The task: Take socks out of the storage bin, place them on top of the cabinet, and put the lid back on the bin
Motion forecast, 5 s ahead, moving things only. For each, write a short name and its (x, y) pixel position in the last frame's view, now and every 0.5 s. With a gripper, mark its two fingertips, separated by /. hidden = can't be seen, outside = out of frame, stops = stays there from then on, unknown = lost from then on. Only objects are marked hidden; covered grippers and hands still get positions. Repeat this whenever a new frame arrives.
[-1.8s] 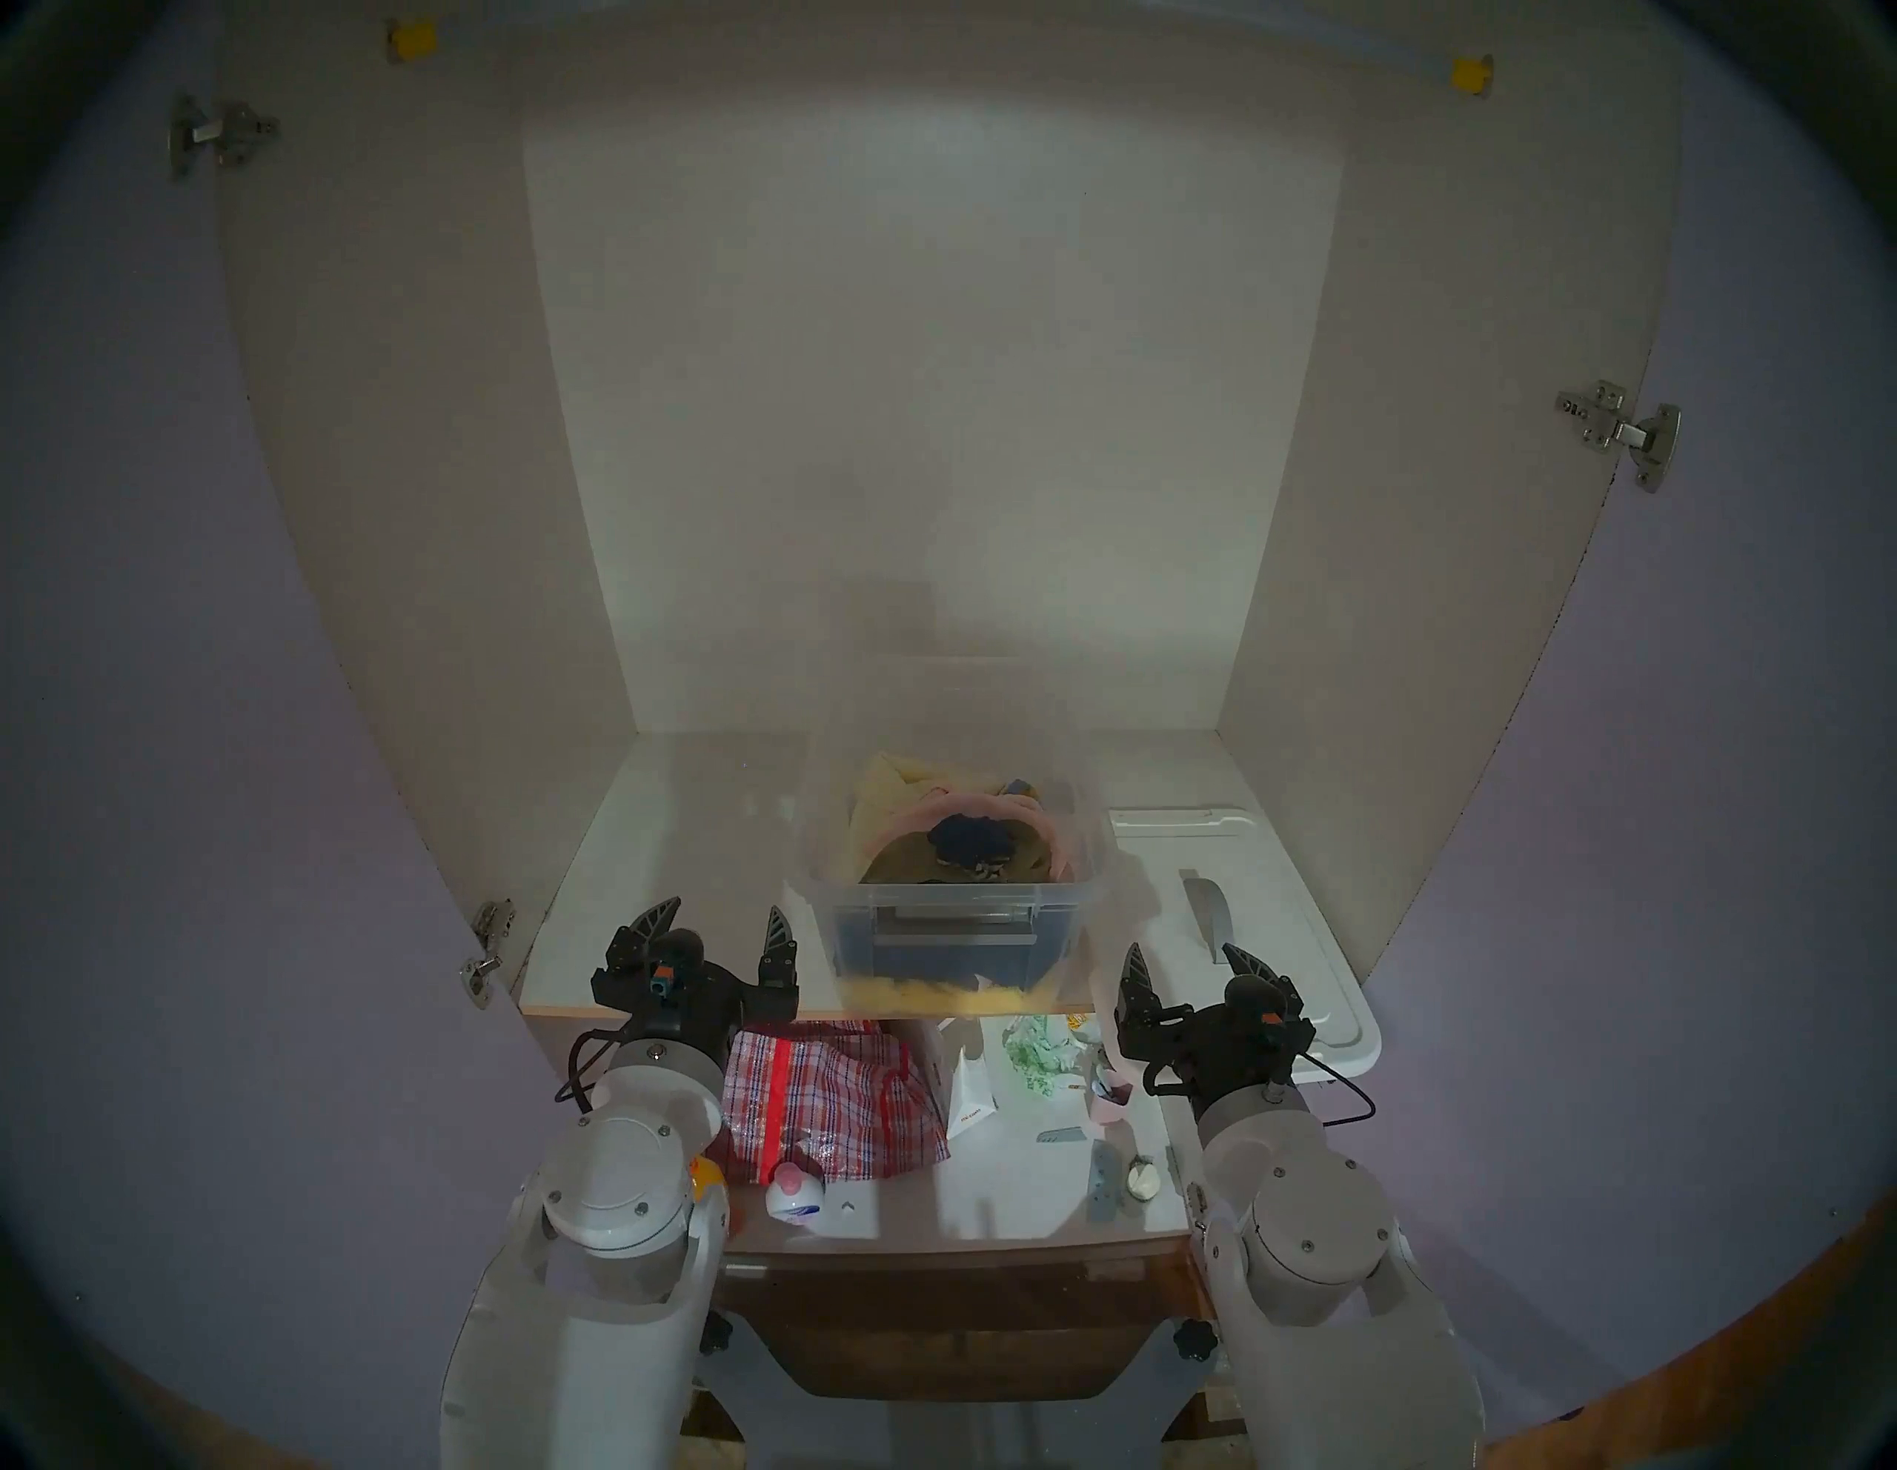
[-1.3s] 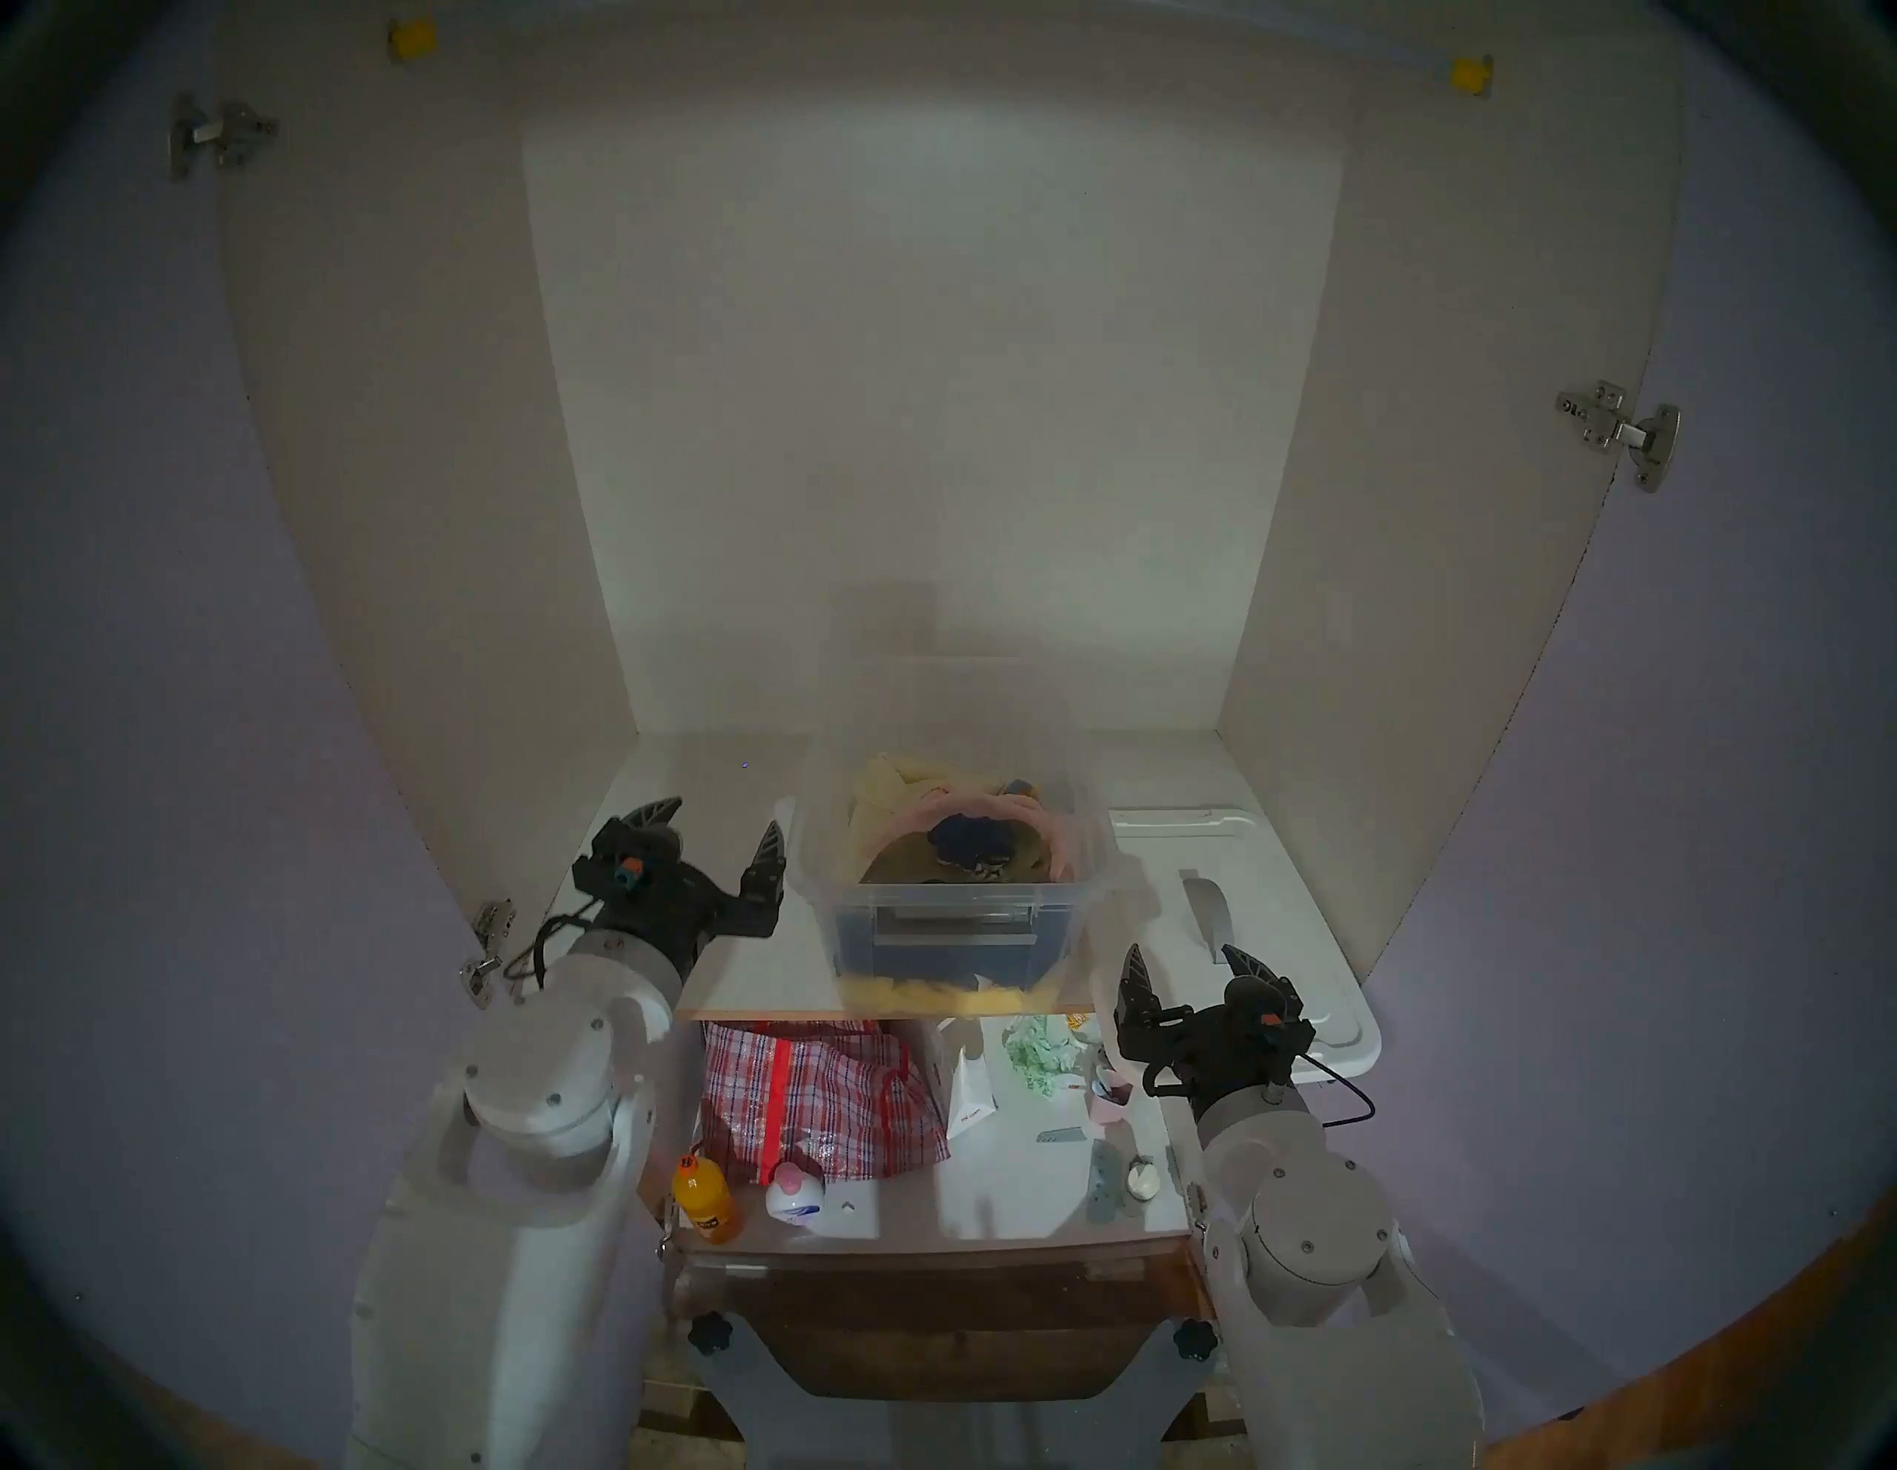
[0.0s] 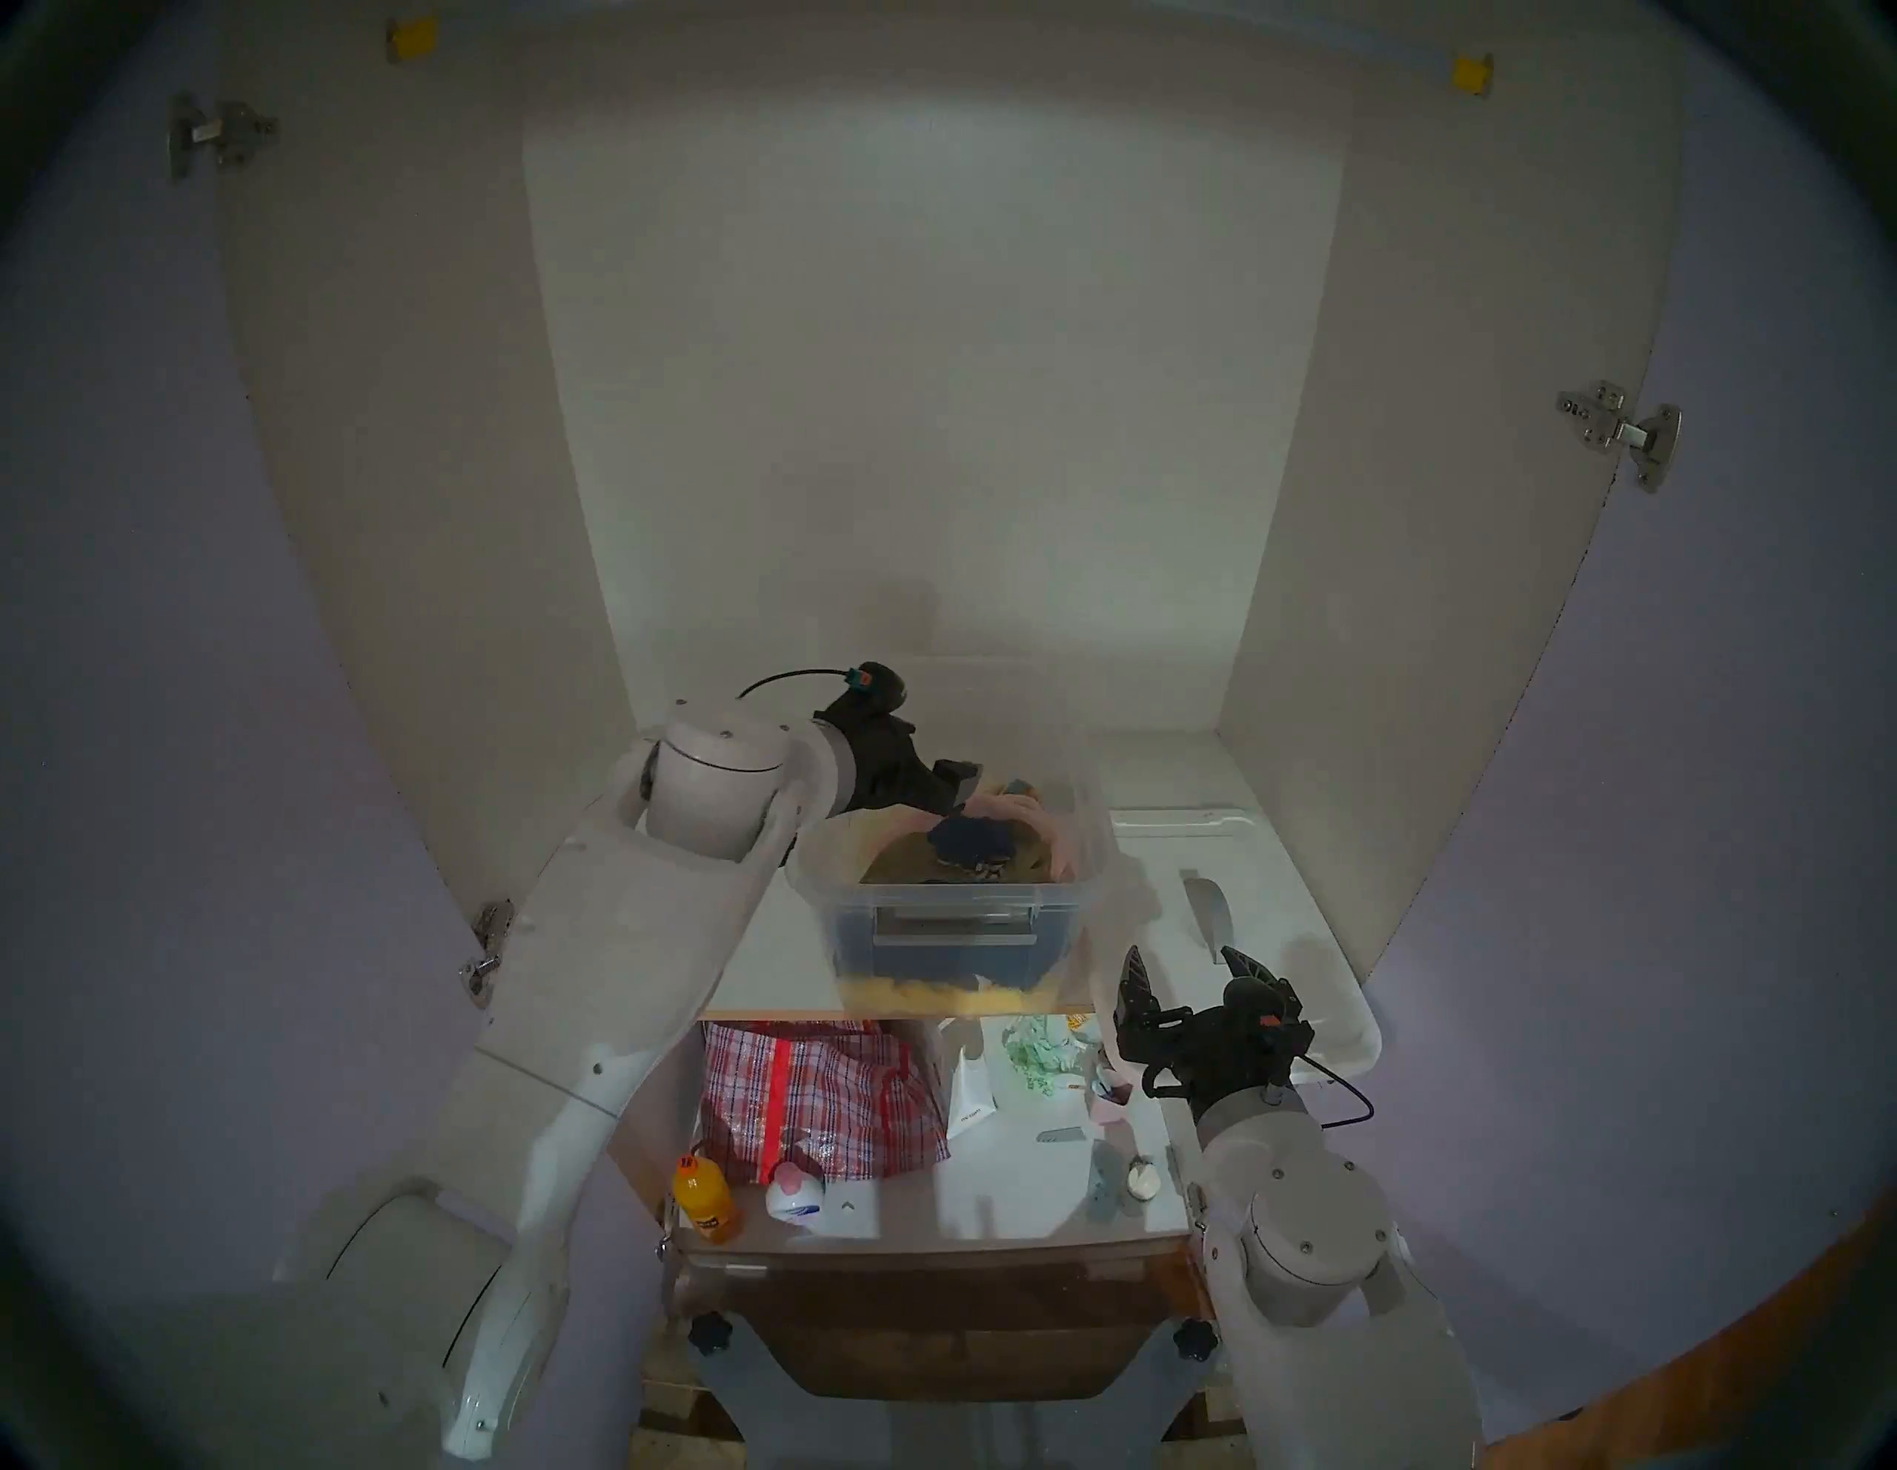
navy striped socks: (975, 848) (975, 848) (975, 848) (975, 848) (975, 848) (975, 848) (975, 848) (979, 850) (976, 818) (966, 776) (952, 732)
robot's left gripper: (903, 749)/(970, 785) (947, 775)/(1003, 818) (907, 762)/(955, 809) (907, 738)/(948, 787) (947, 794)/(967, 855) (949, 812)/(962, 875) (951, 824)/(961, 889) (959, 844)/(965, 900) (948, 840)/(948, 843) (936, 777)/(937, 780) (929, 725)/(930, 728)

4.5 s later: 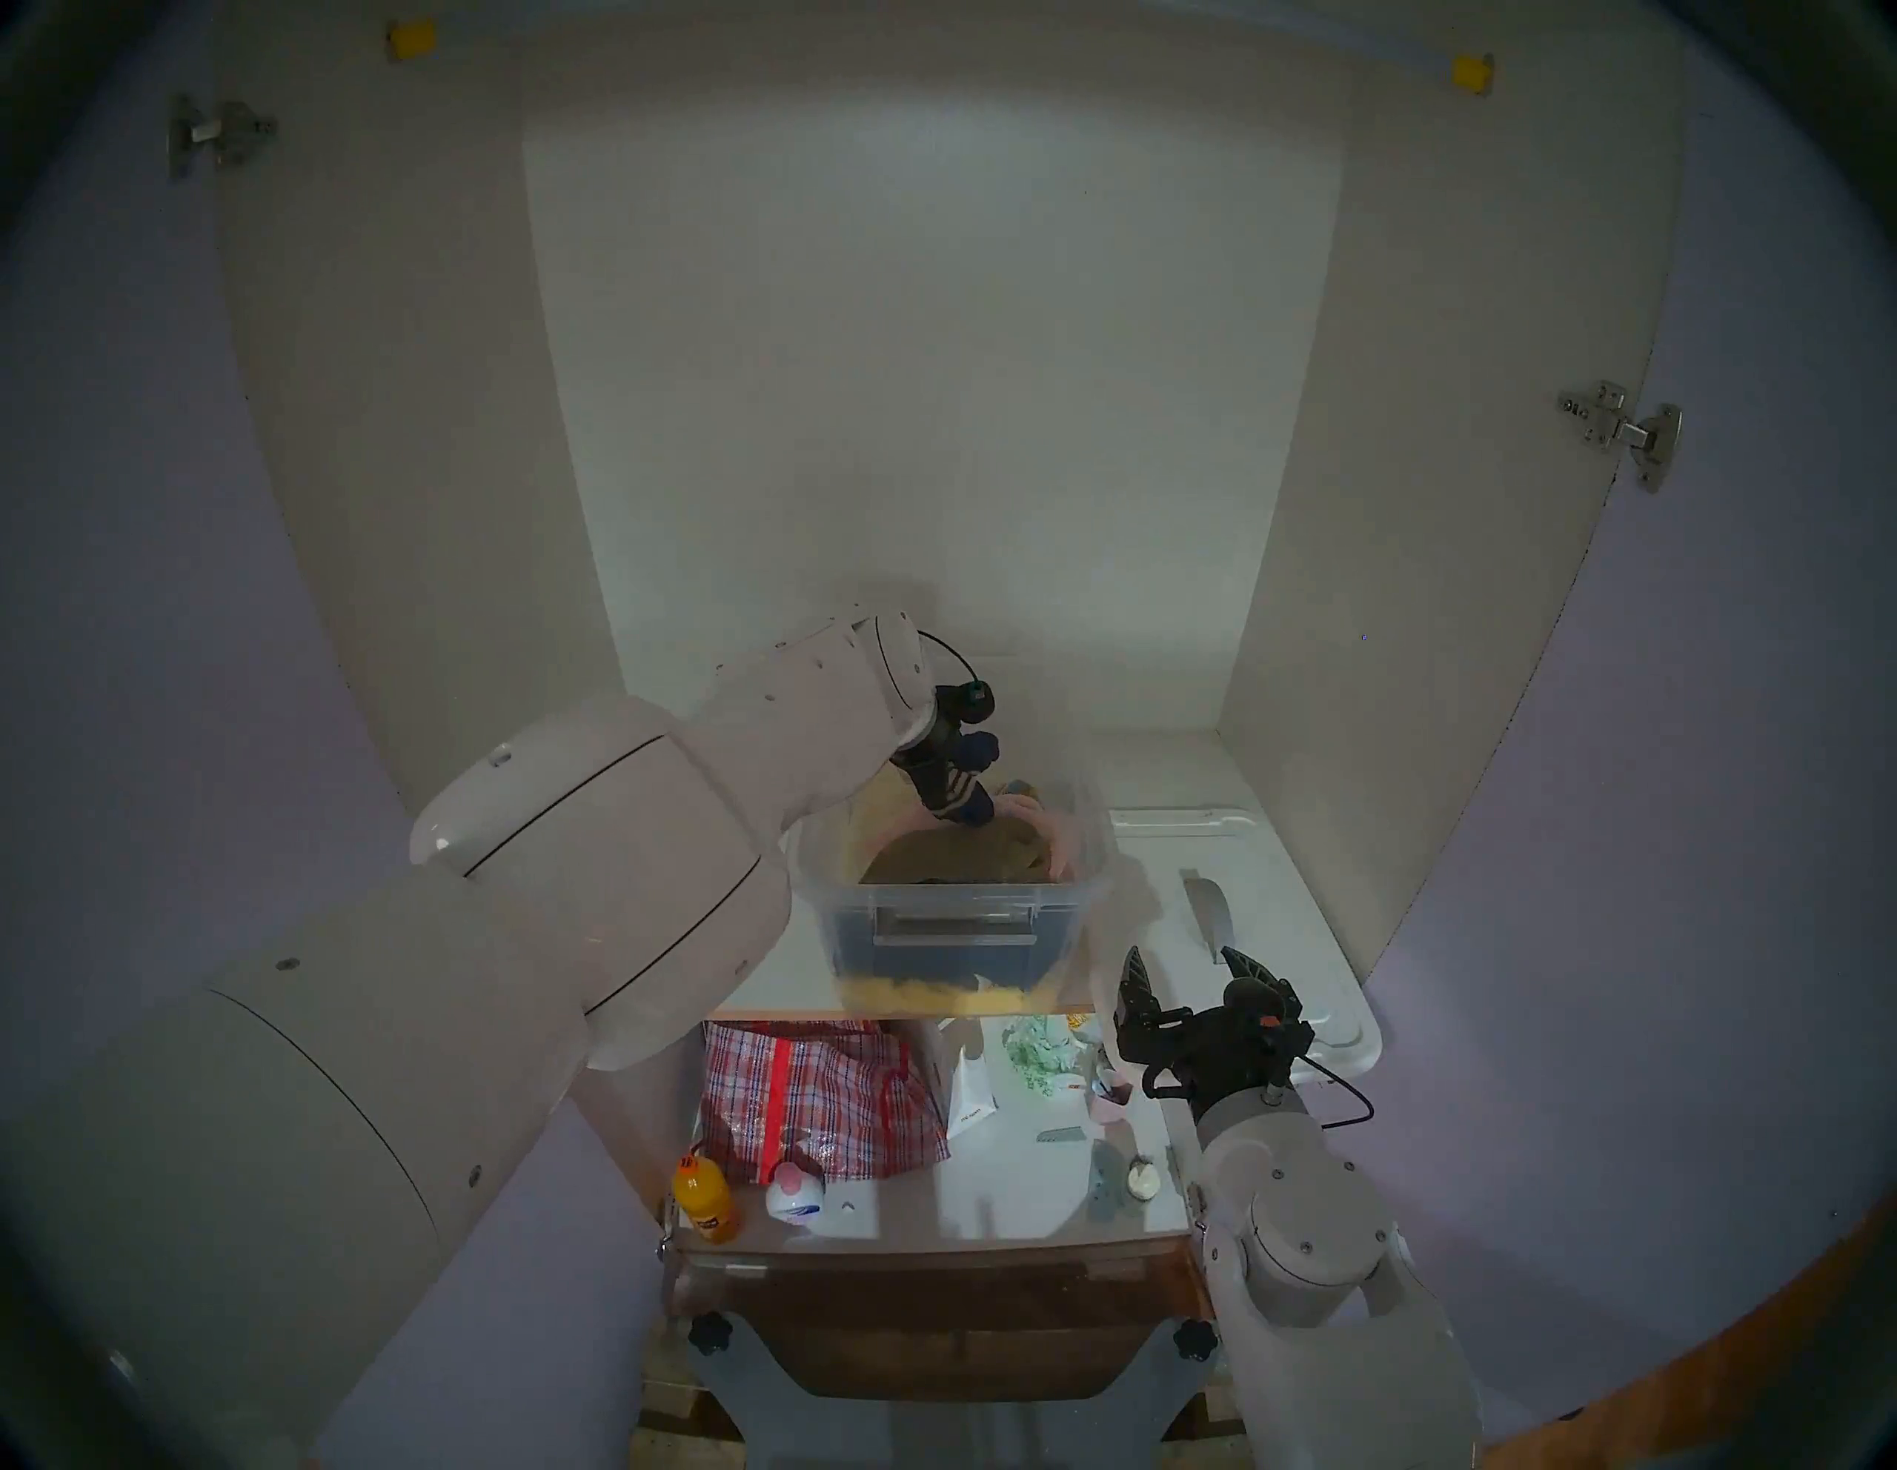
navy striped socks: (966, 776) (952, 732) (928, 643) (853, 689) (778, 734) (702, 779) (705, 818) (718, 871) (726, 910) stops
robot's left gripper: (936, 777)/(937, 780) (929, 725)/(930, 728) (901, 642)/(903, 644) (793, 603)/(795, 605) (710, 648)/(711, 651) (669, 763)/(671, 765) (668, 811)/(673, 814) (636, 809)/(701, 852) (628, 884)/(691, 926) (629, 870)/(692, 912) (629, 868)/(693, 910)
robot's right gripper: (1219, 967)/(1132, 967) (1219, 967)/(1132, 967) (1218, 968)/(1131, 968) (1217, 970)/(1131, 970) (1217, 970)/(1130, 970) (1217, 970)/(1130, 970) (1217, 969)/(1131, 969) (1230, 952)/(1146, 954) (1245, 910)/(1169, 916) (1270, 921)/(1197, 925) (1259, 920)/(1193, 921)

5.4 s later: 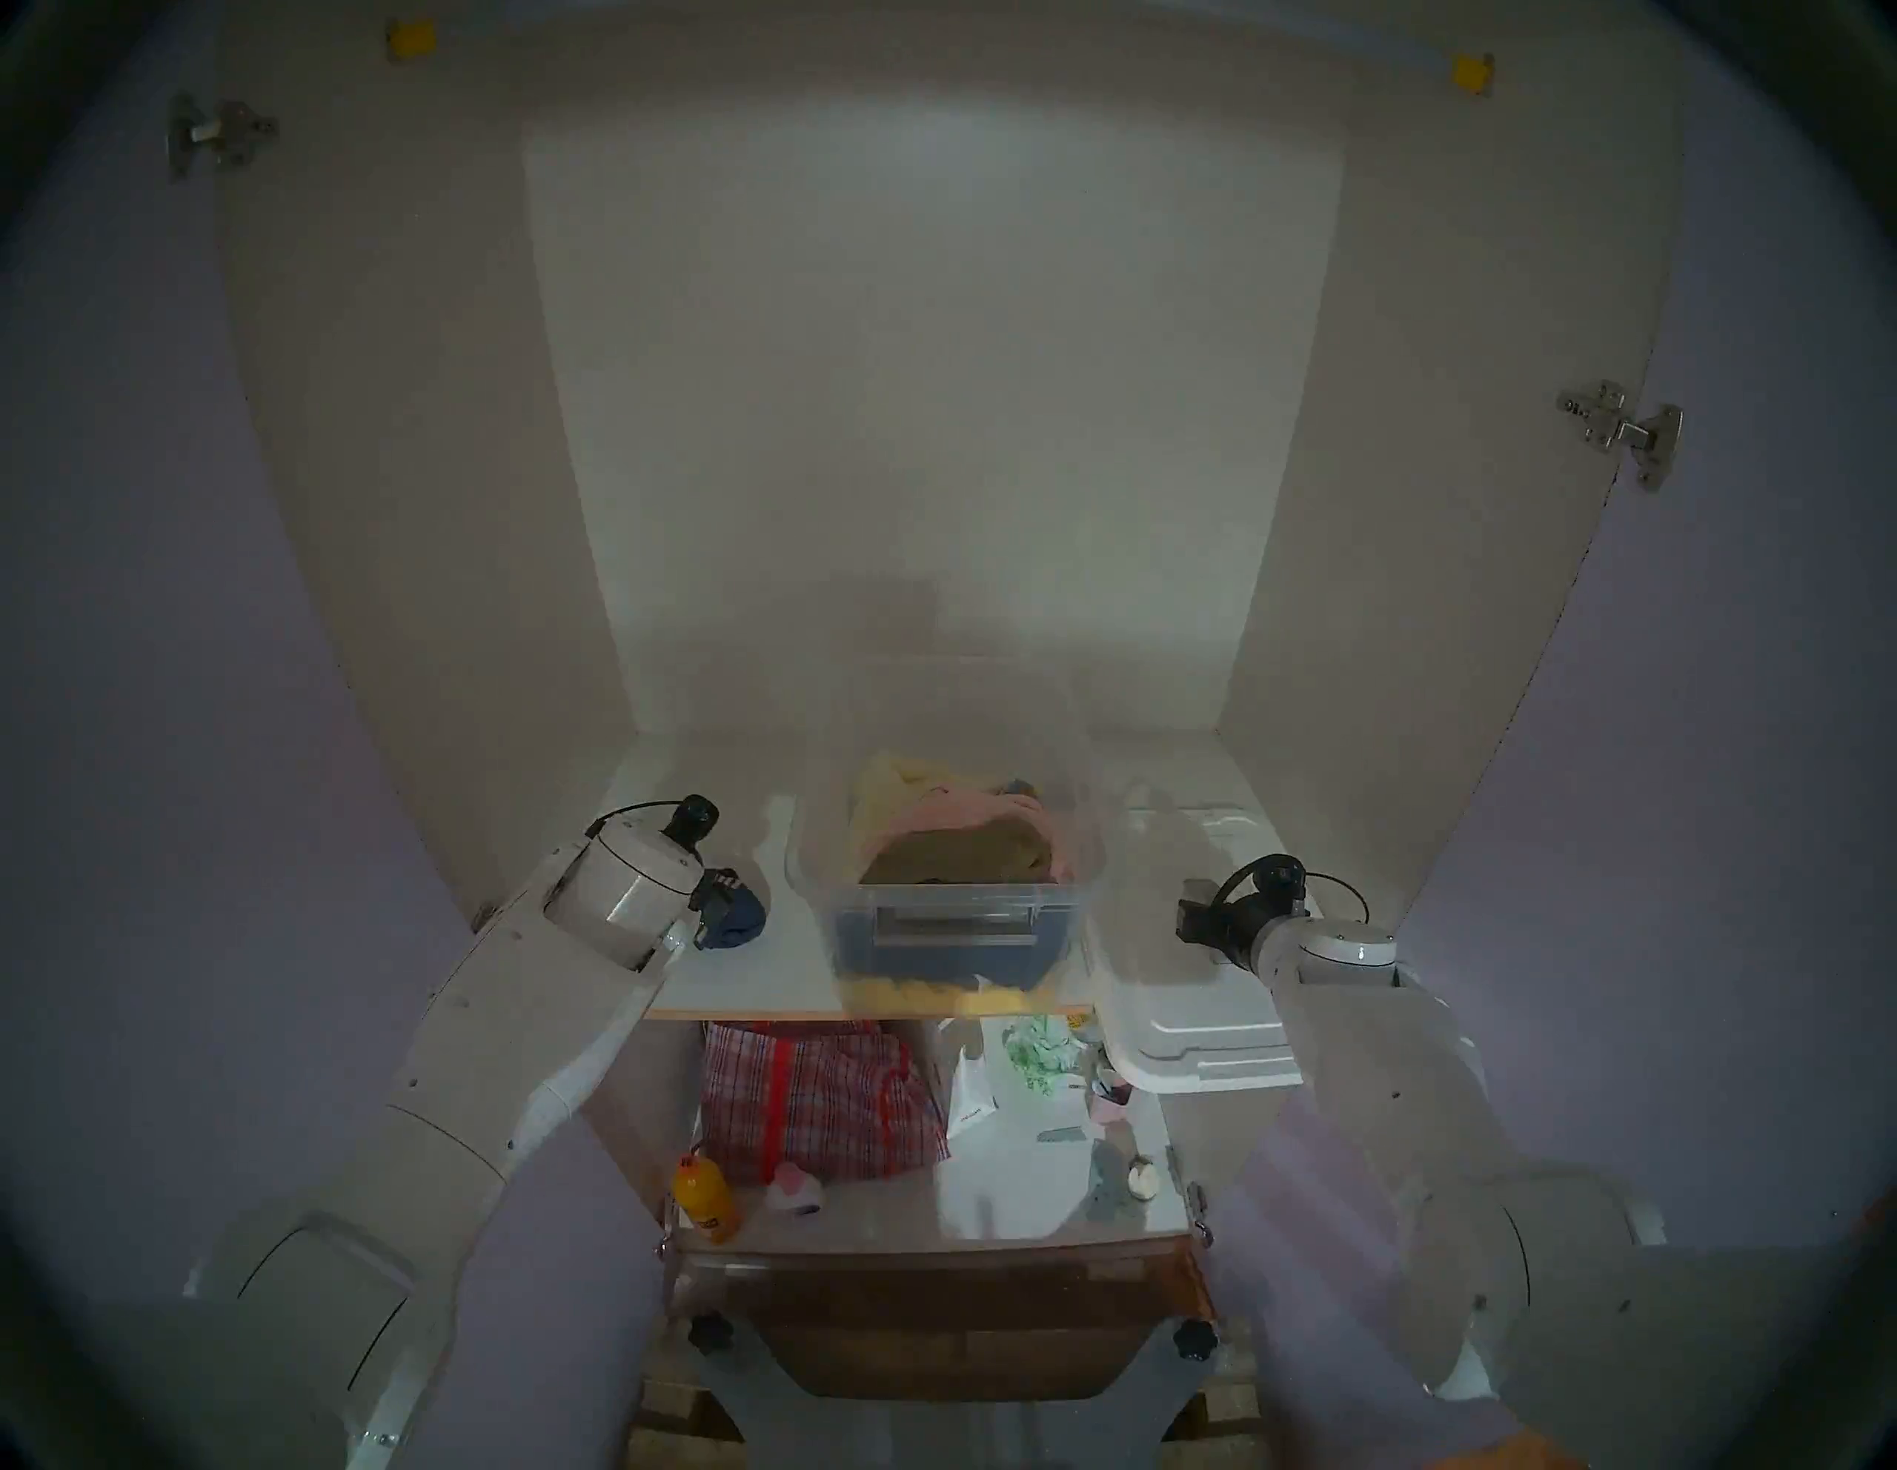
white bin lid with grey handle: (1218, 937) (1218, 937) (1214, 894) (1220, 811) (1230, 720) (1141, 680) (1027, 706) (982, 731) (979, 739) stops
robot's right gripper: (1241, 922)/(1177, 919) (1207, 937)/(1192, 935) (1231, 902)/(1221, 900) (1279, 807)/(1271, 803) (1278, 714)/(1275, 712) (1219, 696)/(1216, 696) (1072, 708)/(1069, 708) (1047, 733)/(1045, 733) (1025, 709)/(1022, 709) (982, 724)/(979, 724) (940, 709)/(937, 709)

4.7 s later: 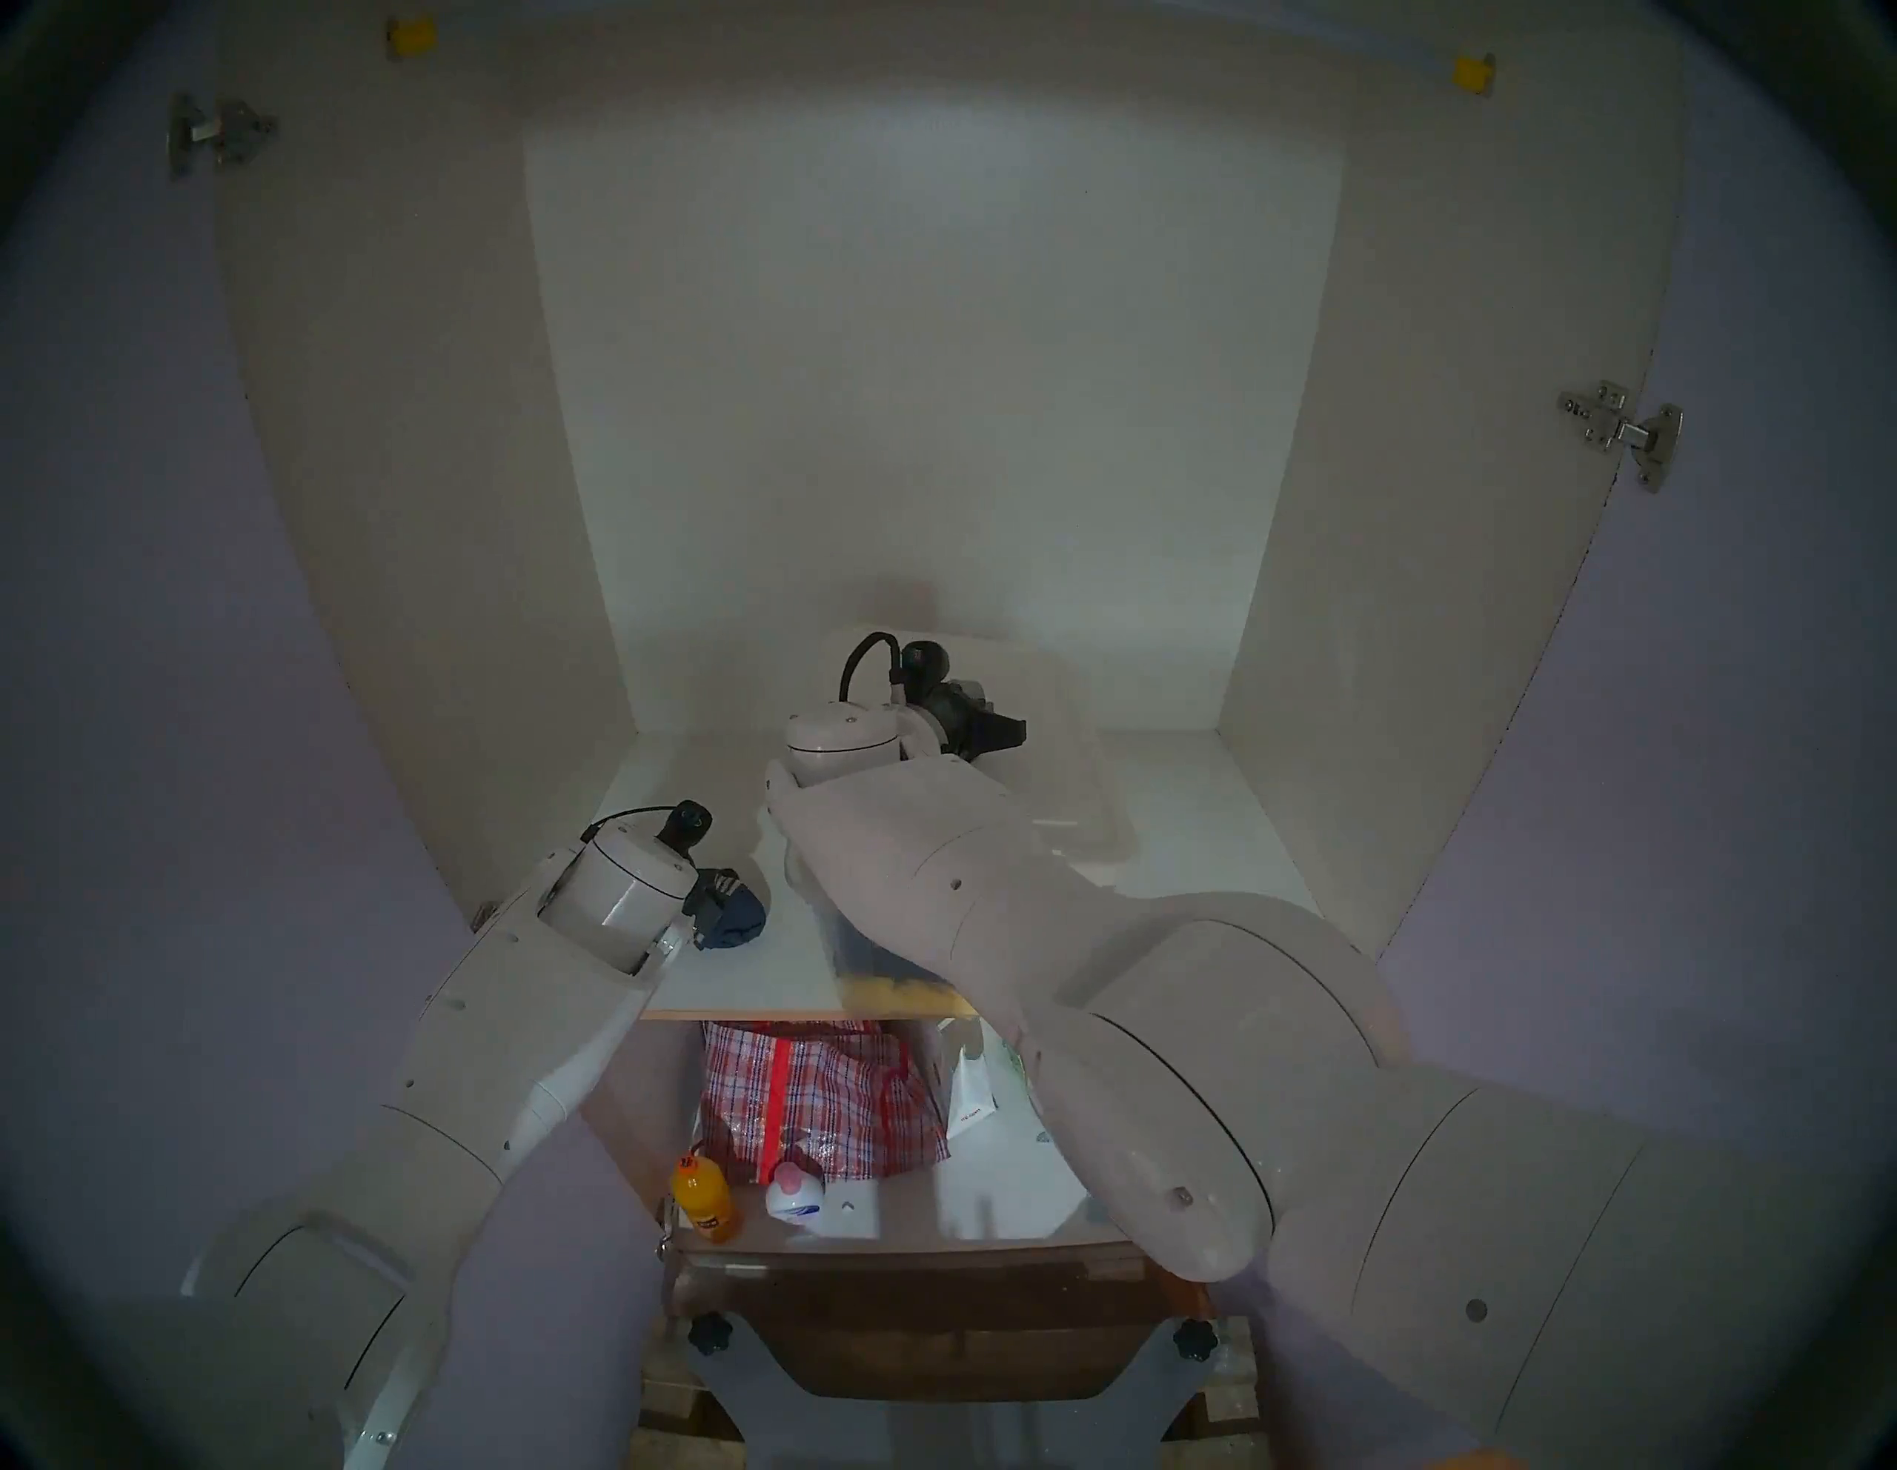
robot's right gripper: (973, 723)/(970, 722) (920, 717)/(918, 717) (982, 742)/(979, 741) (1017, 755)/(1014, 754) (1007, 724)/(1004, 724) (980, 711)/(978, 711) (981, 706)/(978, 706) (982, 717)/(980, 717) (1005, 710)/(931, 702) (1014, 698)/(940, 689) (1071, 697)/(1003, 656)

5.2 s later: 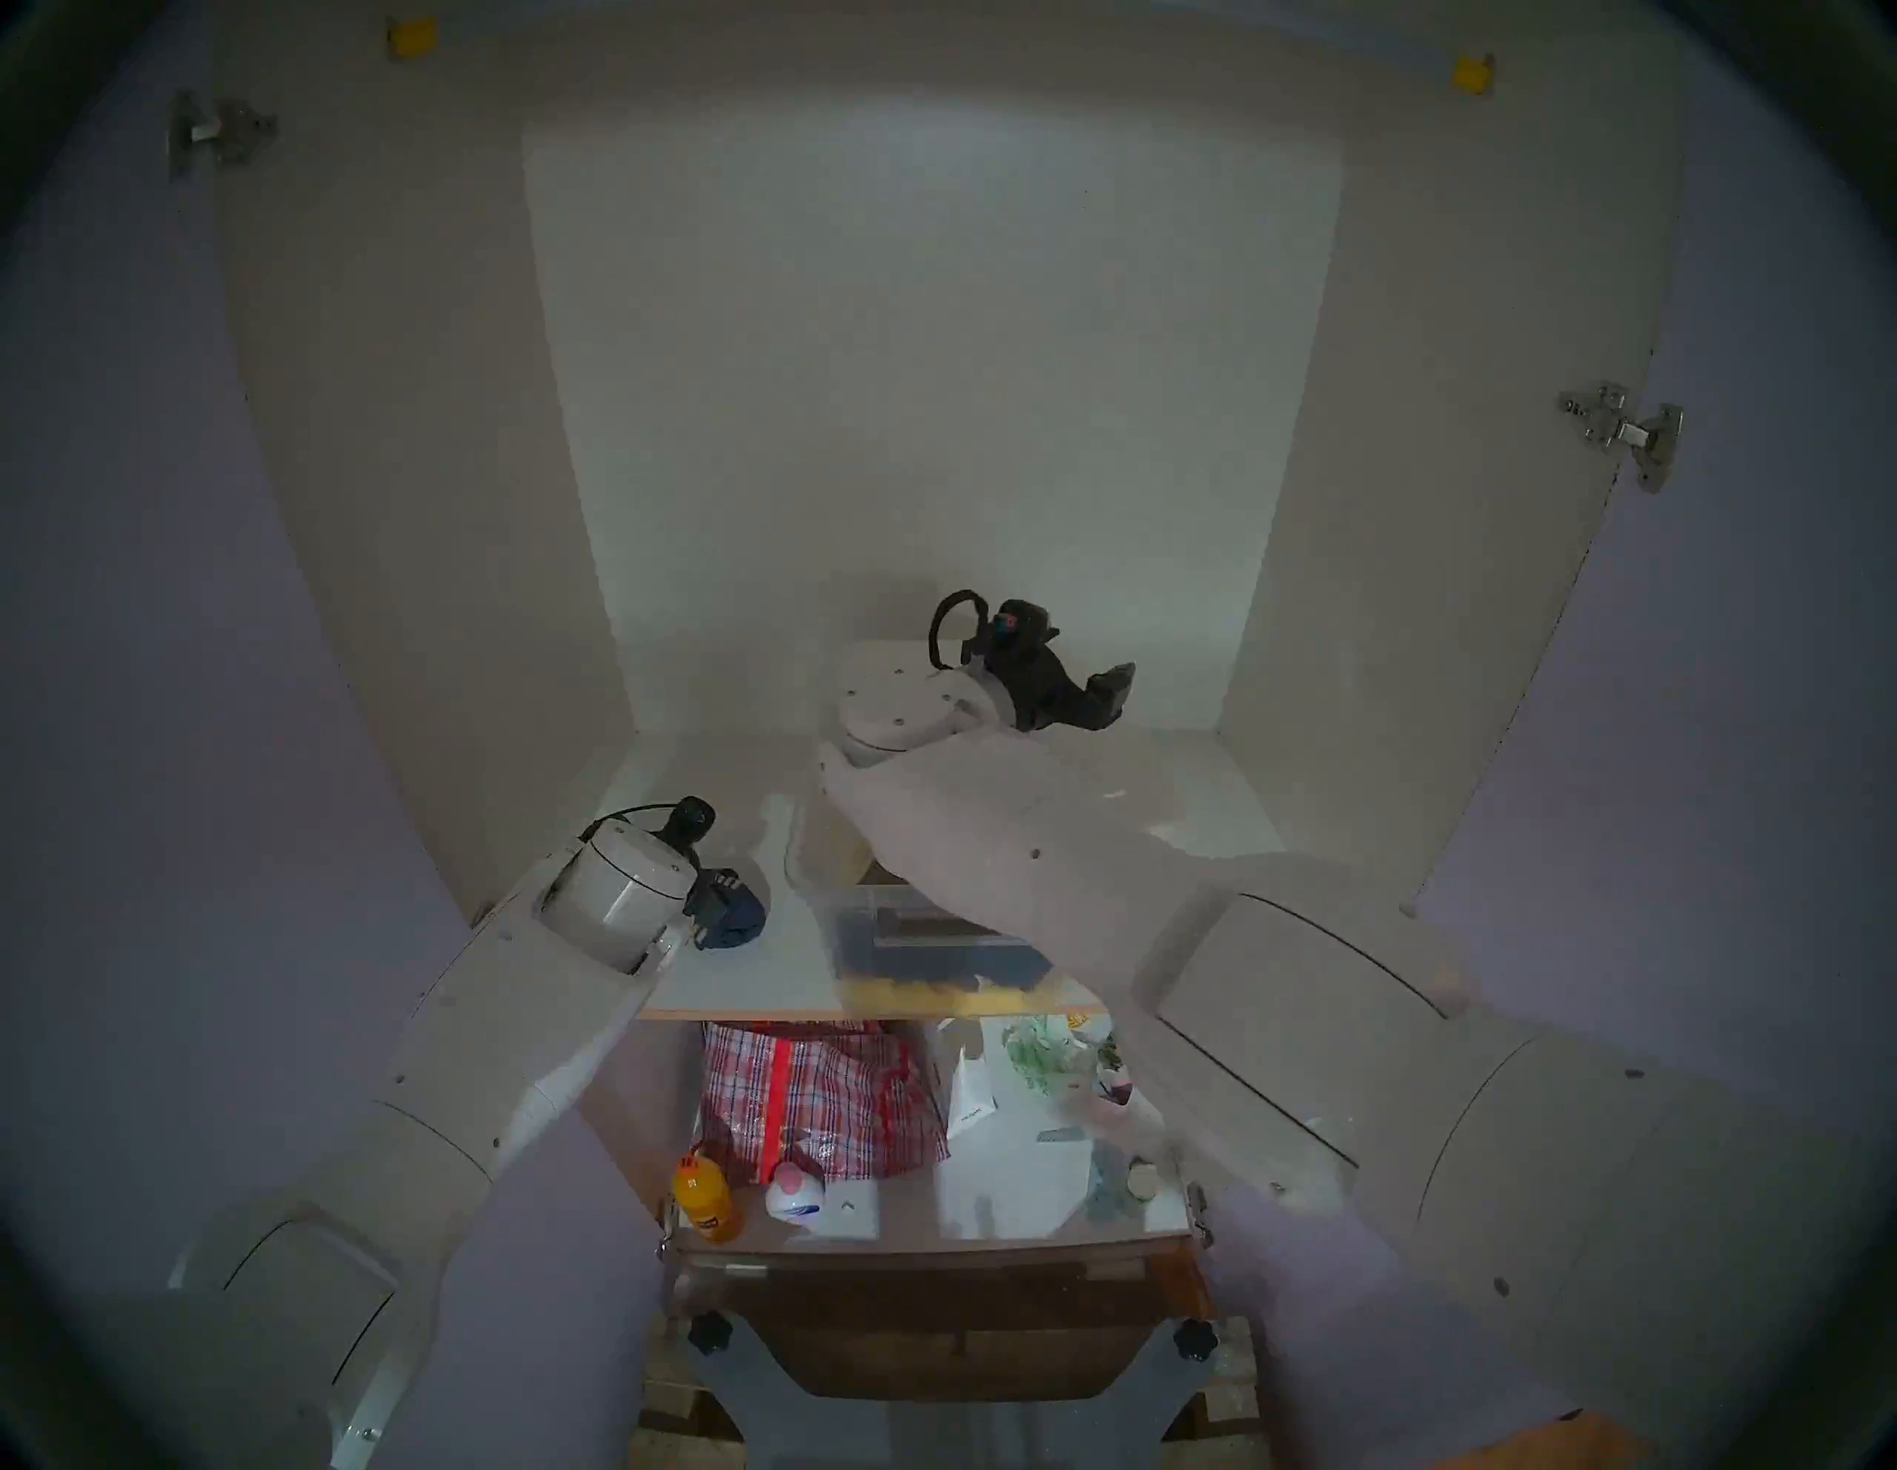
white bin lid with grey handle: (993, 753) (993, 753) (987, 753) (963, 747) (963, 747) (963, 747) (963, 747) (969, 741) (966, 735) (951, 747) (937, 760)
robot's right gripper: (1118, 688)/(1048, 652) (1022, 692)/(945, 681) (1094, 710)/(1019, 710) (1077, 724)/(1003, 721) (1079, 737)/(1003, 736) (1079, 713)/(1001, 705) (1028, 710)/(952, 701) (1026, 732)/(956, 722) (973, 716)/(957, 714) (936, 721)/(920, 719) (936, 742)/(920, 741)

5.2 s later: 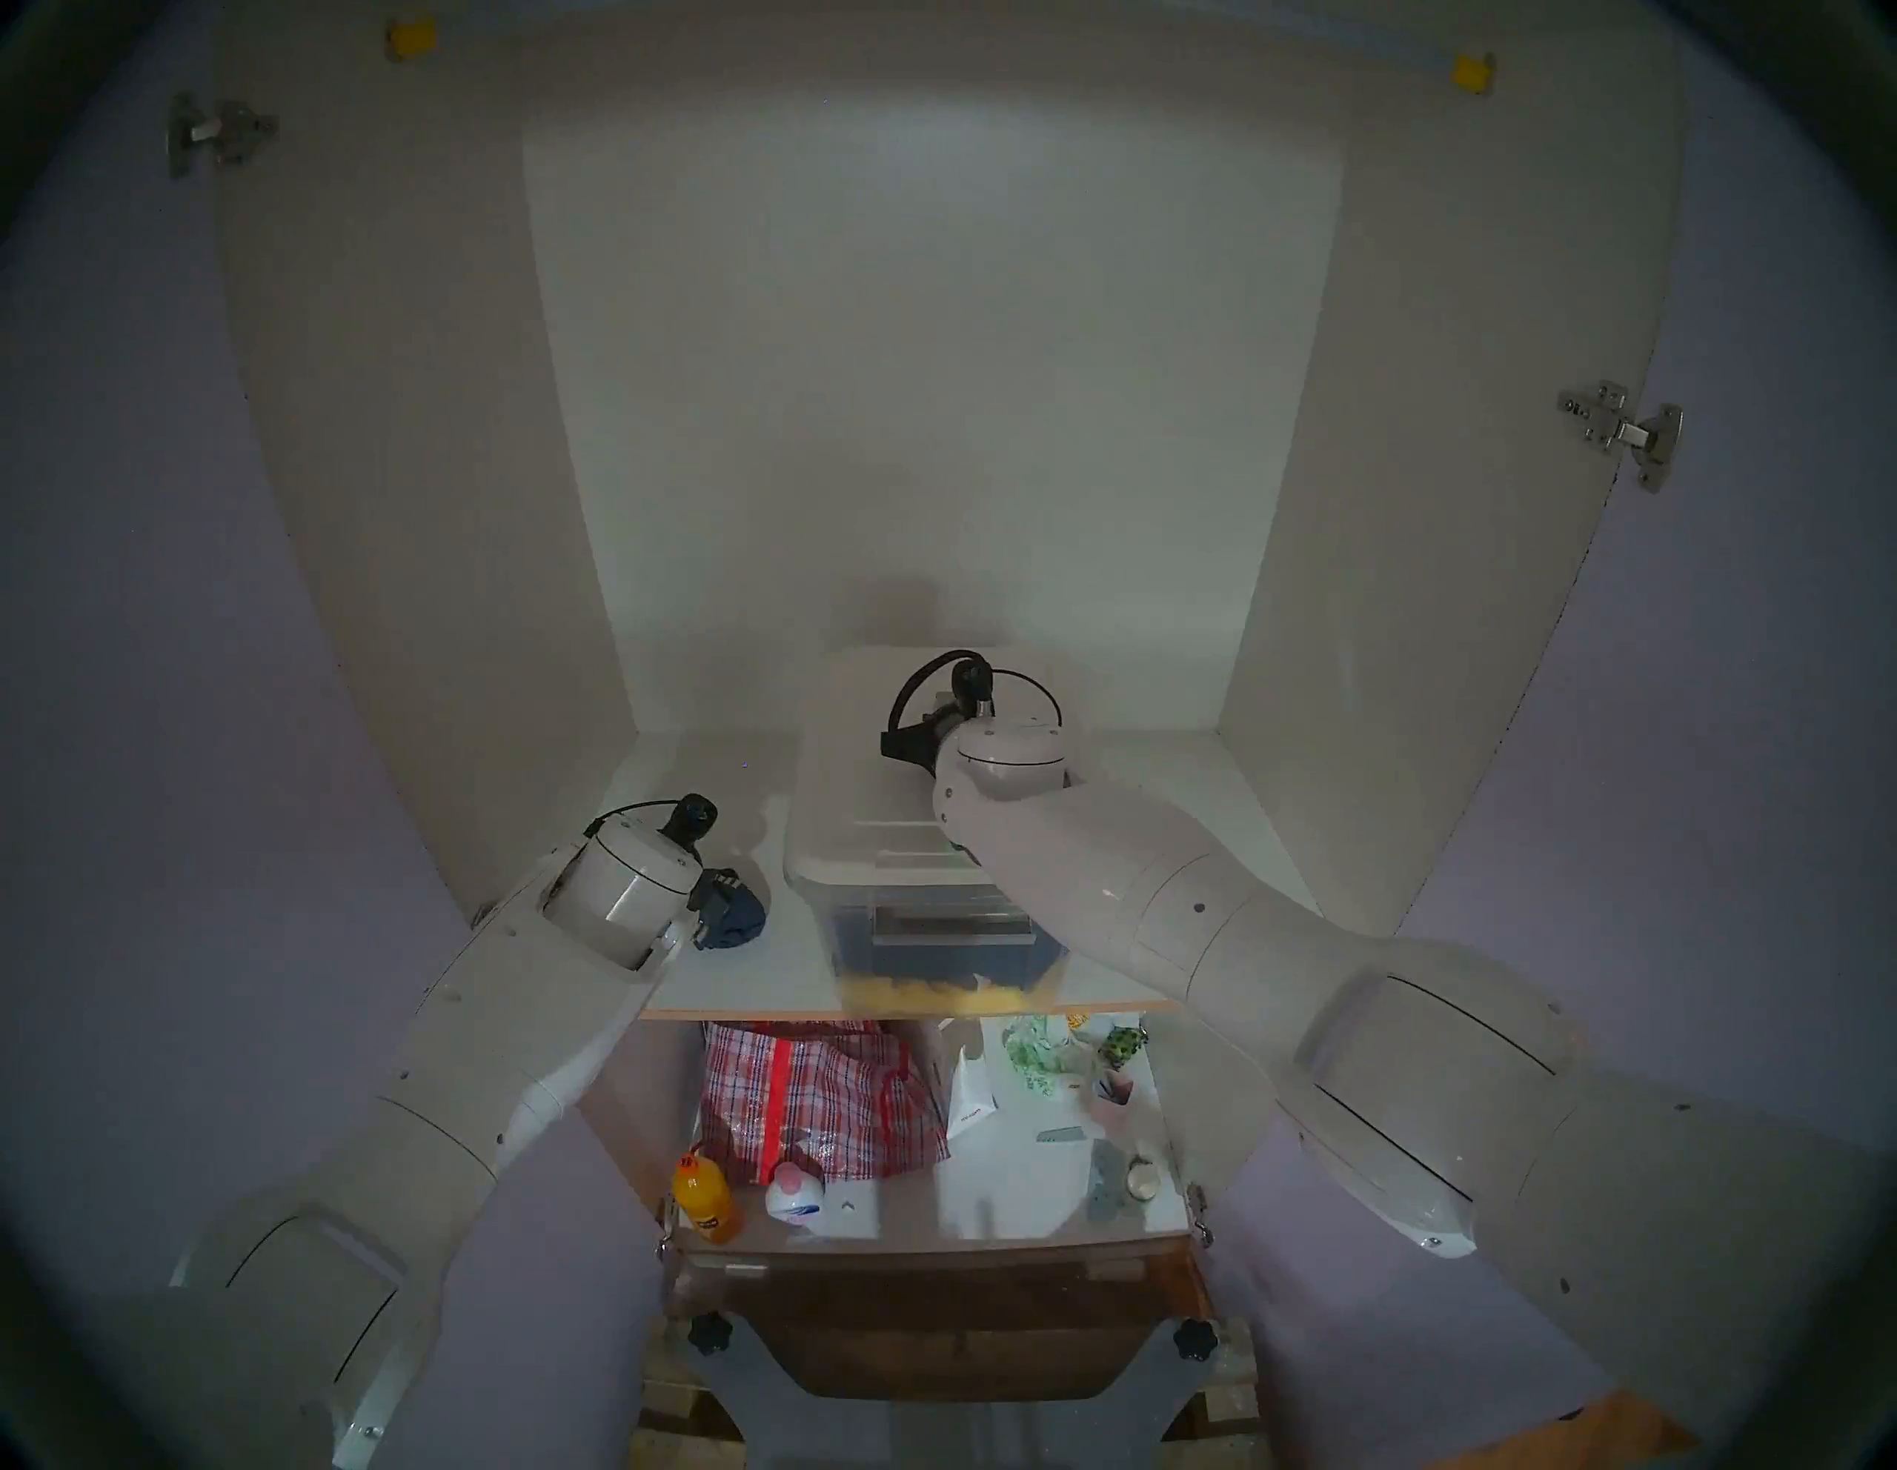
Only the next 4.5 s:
robot's right gripper: (934, 738)/(919, 738) (961, 742)/(946, 741) (914, 749)/(899, 749) (956, 740)/(941, 740) (929, 741)/(915, 741) (979, 736)/(909, 736) (1061, 708)/(981, 701) (1160, 699)/(1082, 682) (1203, 698)/(1129, 687) (1202, 696)/(1133, 689)

